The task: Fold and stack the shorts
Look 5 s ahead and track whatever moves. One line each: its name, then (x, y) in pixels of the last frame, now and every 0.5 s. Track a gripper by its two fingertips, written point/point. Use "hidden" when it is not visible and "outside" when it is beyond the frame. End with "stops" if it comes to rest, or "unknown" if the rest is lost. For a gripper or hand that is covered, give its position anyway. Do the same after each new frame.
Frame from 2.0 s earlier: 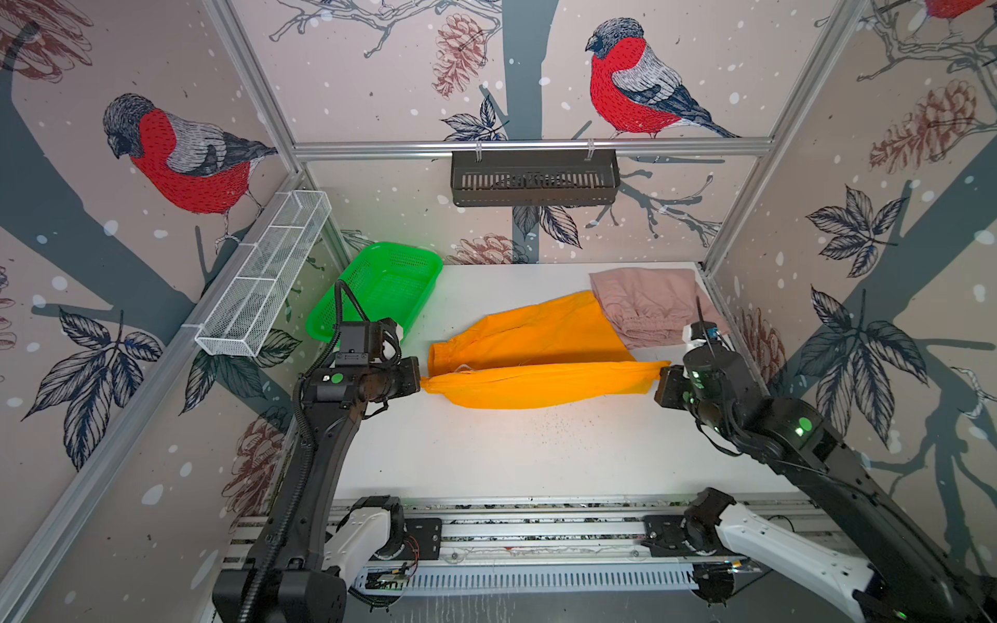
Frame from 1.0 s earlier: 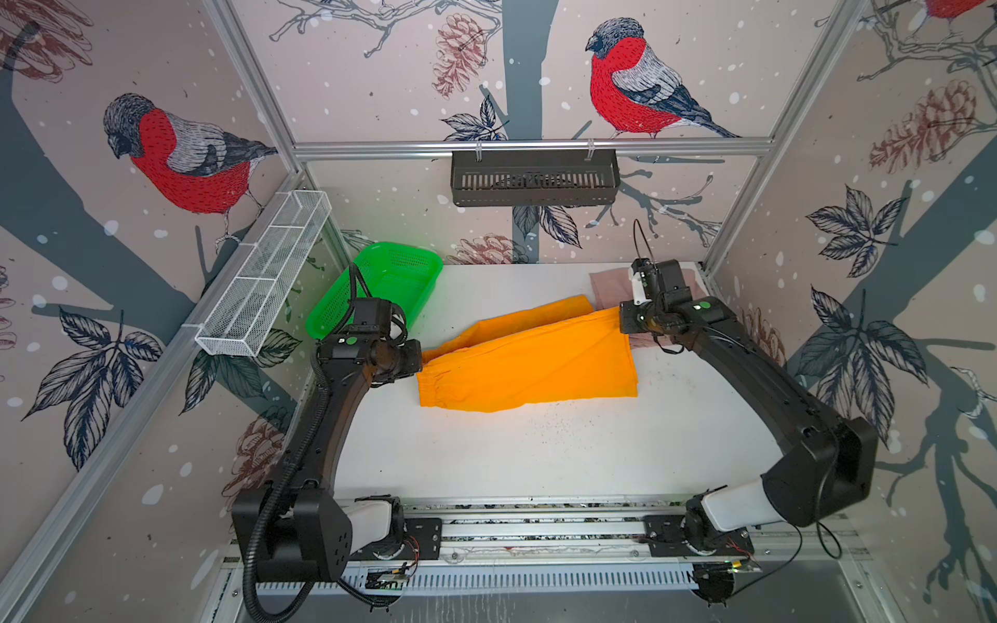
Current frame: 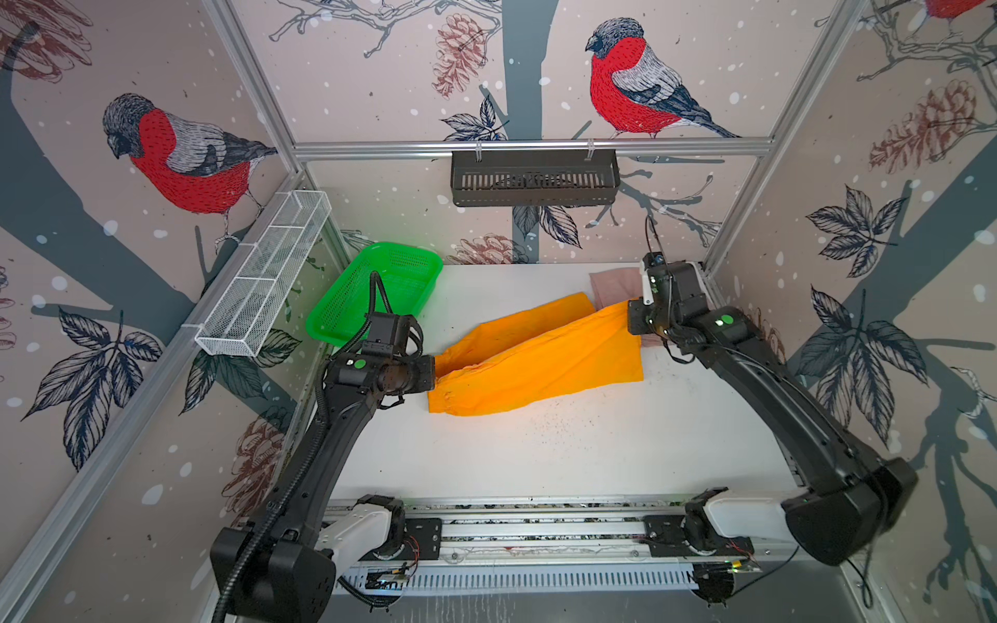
orange shorts: (545, 360) (542, 349) (538, 340) (536, 338) (534, 340) (533, 345) (532, 351) (530, 354) (528, 355) (527, 355) (532, 364)
robot's left gripper: (426, 376)/(428, 375) (422, 345)/(424, 345) (423, 338)/(424, 337) (411, 335)/(432, 331) (408, 310)/(442, 301) (452, 341)/(484, 335) (463, 368)/(493, 366) (463, 370)/(494, 366) (443, 364)/(475, 358) (443, 354)/(475, 350) (442, 364)/(474, 359)
robot's right gripper: (638, 307)/(639, 307) (606, 277)/(607, 277) (596, 279)/(597, 279) (585, 283)/(594, 281) (583, 283)/(607, 282) (577, 346)/(589, 345) (587, 381)/(596, 381) (608, 376)/(633, 383) (603, 365)/(628, 376) (605, 358)/(618, 364) (624, 386)/(625, 387)

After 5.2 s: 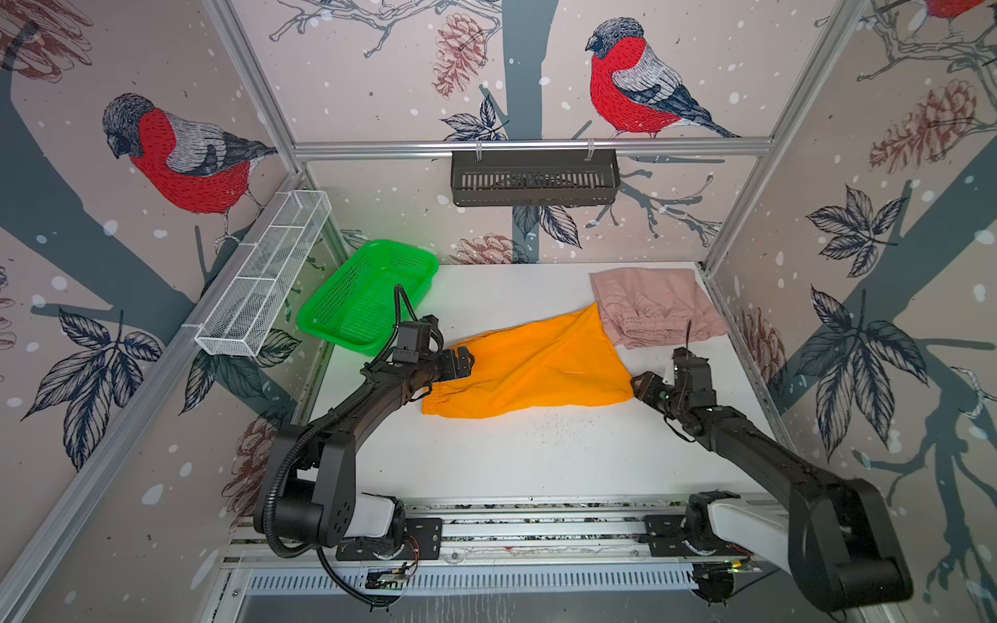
robot's right gripper: (632, 381)/(647, 390) (596, 315)/(617, 320) (589, 320)/(602, 321) (593, 336)/(608, 337) (593, 333)/(598, 333) (605, 332)/(606, 332) (590, 335)/(605, 335) (596, 338)/(601, 338) (607, 336)/(608, 336) (609, 344)/(627, 345) (617, 378)/(631, 379)

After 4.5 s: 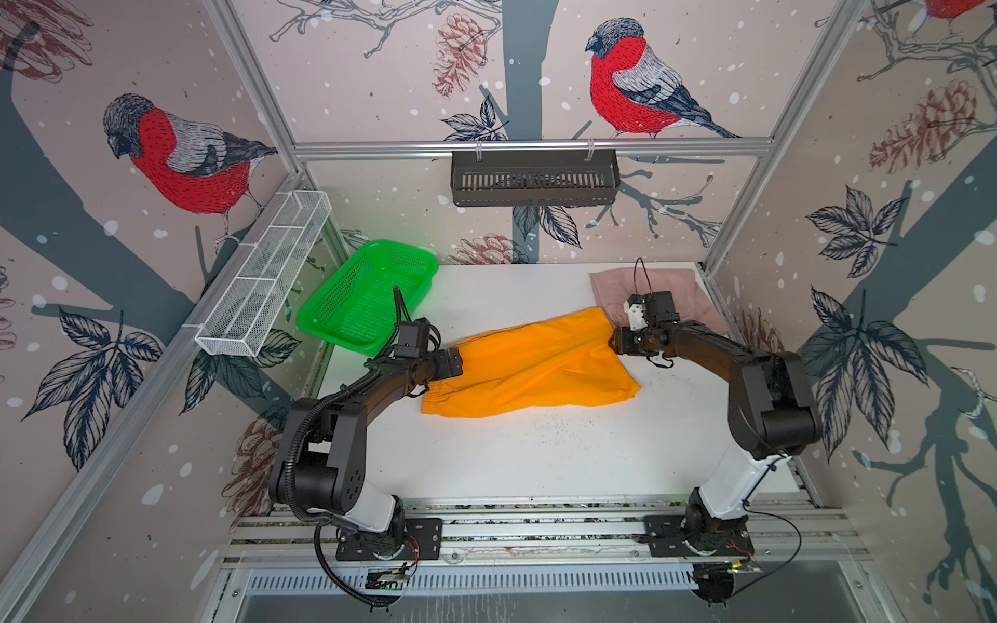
orange shorts: (537, 369) (537, 369) (537, 369) (543, 373) (545, 375) (546, 376) (551, 379) stops
robot's left gripper: (428, 369)/(461, 361) (431, 365)/(464, 358) (431, 367)/(464, 360) (429, 369)/(462, 362) (430, 367)/(463, 360) (445, 356)/(475, 351) (456, 366)/(485, 362) (430, 334)/(464, 328) (379, 352)/(414, 336) (383, 369)/(416, 350) (413, 396)/(438, 375)
robot's right gripper: (609, 344)/(627, 345) (617, 378)/(631, 379) (620, 377)/(632, 378) (634, 384)/(635, 385) (635, 370)/(653, 376) (589, 392)/(602, 394) (620, 391)/(635, 397) (597, 359)/(616, 358) (467, 419)/(482, 390) (459, 441)/(466, 408) (468, 415)/(469, 413)

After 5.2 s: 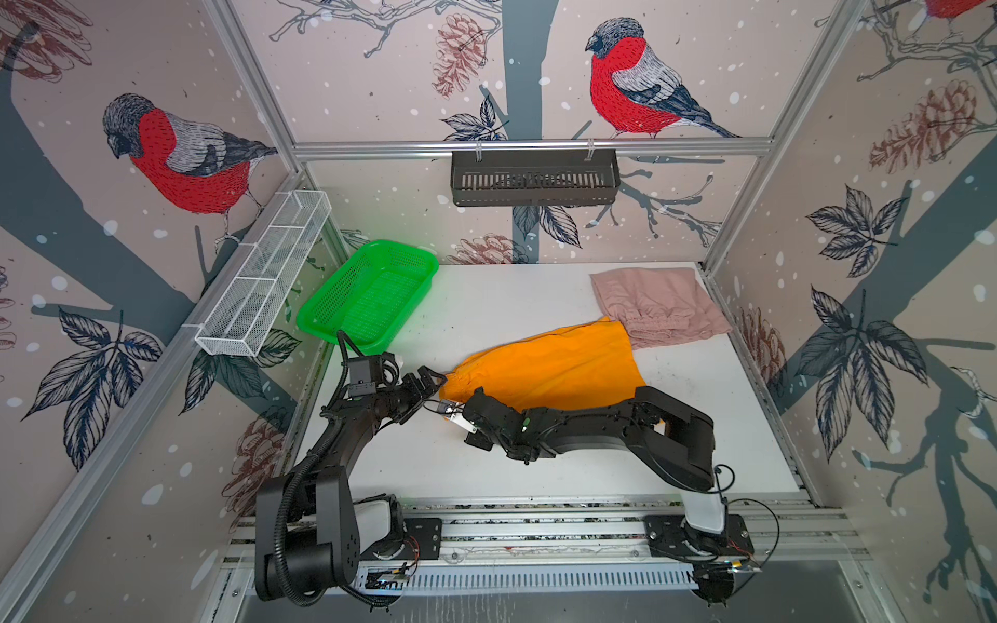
orange shorts: (555, 382) (549, 381) (540, 379) (514, 371) (505, 371) (492, 372) stops
robot's left gripper: (423, 401)/(445, 379) (438, 408)/(459, 388) (446, 381)/(448, 379) (430, 347)/(433, 345) (425, 333)/(428, 333) (417, 328)/(420, 328) (414, 320)/(417, 319) (431, 318)/(434, 318) (451, 321)/(455, 321) (442, 314)/(445, 314) (440, 316)/(444, 316)
robot's right gripper: (465, 416)/(466, 414) (461, 414)/(462, 411) (455, 426)/(468, 400) (509, 381)/(511, 379) (463, 411)/(465, 409) (446, 394)/(451, 389) (446, 412)/(448, 408) (479, 404)/(486, 396) (501, 430)/(505, 425) (485, 351)/(485, 351) (471, 336)/(478, 333)

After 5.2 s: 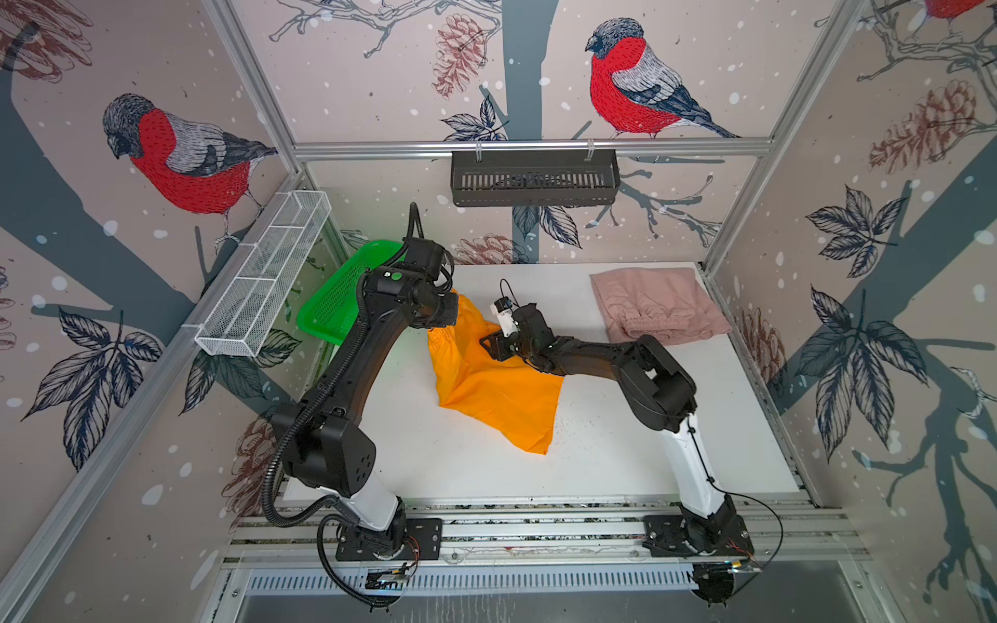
orange shorts: (494, 374) (503, 381) (511, 385) (522, 387) (532, 392) (533, 392) (532, 392) (528, 392) (527, 392) (521, 382) (517, 374)
robot's left gripper: (443, 316)/(446, 317) (476, 330)/(479, 330) (504, 362)/(507, 362) (526, 375)/(530, 376) (525, 360)/(563, 370) (473, 401)/(509, 403) (485, 405)/(502, 405) (473, 352)/(492, 354) (448, 327)/(474, 326) (429, 350)/(457, 344) (436, 354)/(465, 347)
robot's right gripper: (479, 342)/(492, 336) (521, 403)/(527, 399) (520, 424)/(528, 419) (516, 424)/(529, 415) (549, 416)/(567, 405) (548, 377)/(563, 369) (530, 434)/(538, 427) (522, 367)/(540, 356) (511, 387)/(530, 368) (496, 383)/(522, 371) (499, 324)/(530, 319)

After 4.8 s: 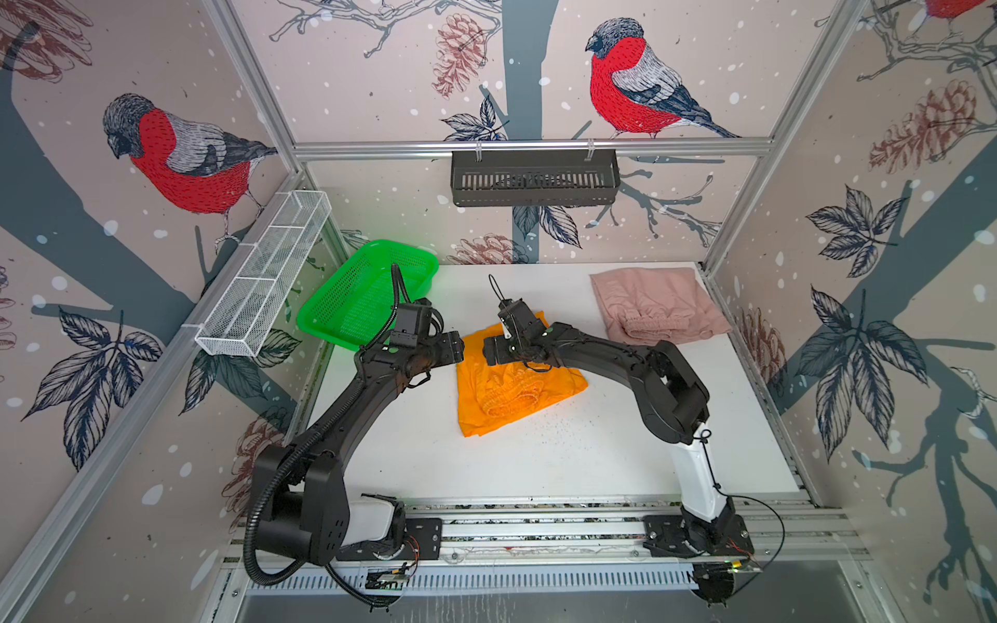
orange shorts: (517, 374) (517, 374) (517, 374) (517, 374) (517, 374) (517, 374) (517, 374) (516, 376) (516, 378) (544, 365) (616, 356)
folded pink shorts: (656, 305) (656, 305) (656, 305) (657, 328) (661, 363) (664, 377) stops
robot's left gripper: (435, 351)/(462, 345) (444, 370)/(476, 362) (444, 379)/(475, 369) (437, 377)/(469, 365) (440, 372)/(470, 360) (440, 389)/(468, 375) (453, 387)/(476, 373) (460, 387)/(480, 377) (476, 384)/(477, 384) (510, 365)/(511, 365) (581, 361)/(582, 361)
robot's right gripper: (484, 352)/(513, 346) (578, 289)/(612, 287) (637, 292)/(670, 293) (634, 319)/(665, 322) (636, 371)/(672, 378) (564, 333)/(594, 331) (535, 347)/(562, 341) (531, 353)/(552, 349) (536, 362)/(537, 362) (557, 342)/(559, 342) (642, 333)/(644, 333)

